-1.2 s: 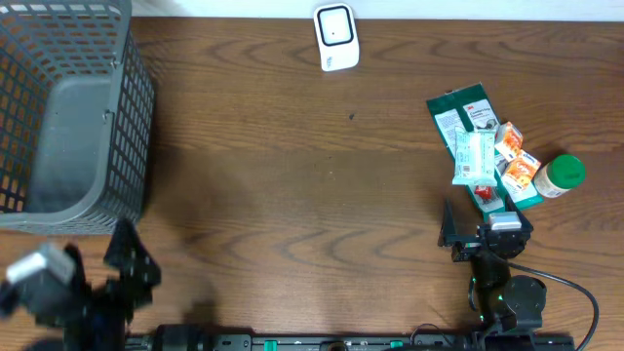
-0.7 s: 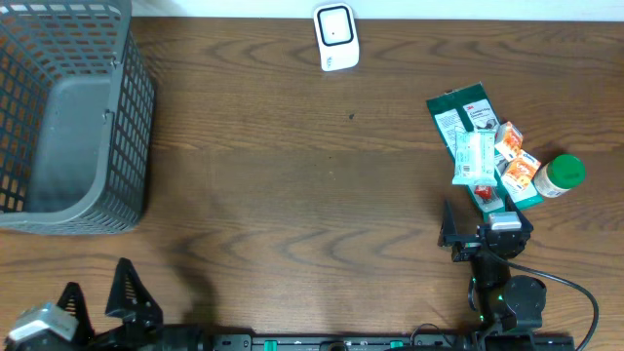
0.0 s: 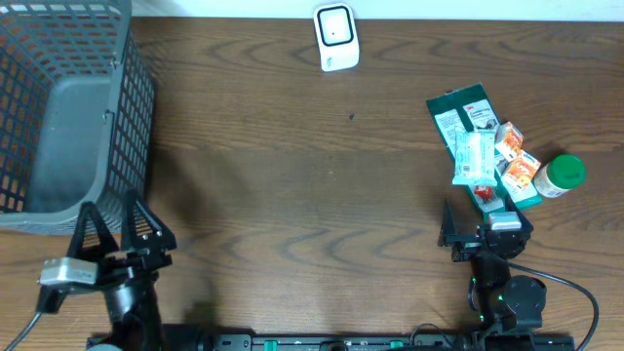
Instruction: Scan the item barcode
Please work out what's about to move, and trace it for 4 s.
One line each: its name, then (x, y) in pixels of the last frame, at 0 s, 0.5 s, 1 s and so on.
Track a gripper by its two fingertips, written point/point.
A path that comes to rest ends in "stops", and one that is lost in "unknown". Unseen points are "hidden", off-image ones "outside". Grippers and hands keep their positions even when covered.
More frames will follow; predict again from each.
robot's left gripper: (93, 200)/(132, 188) (131, 192)/(165, 181) (147, 209)/(180, 192) (151, 204)/(193, 195) (156, 203)/(199, 196) stops

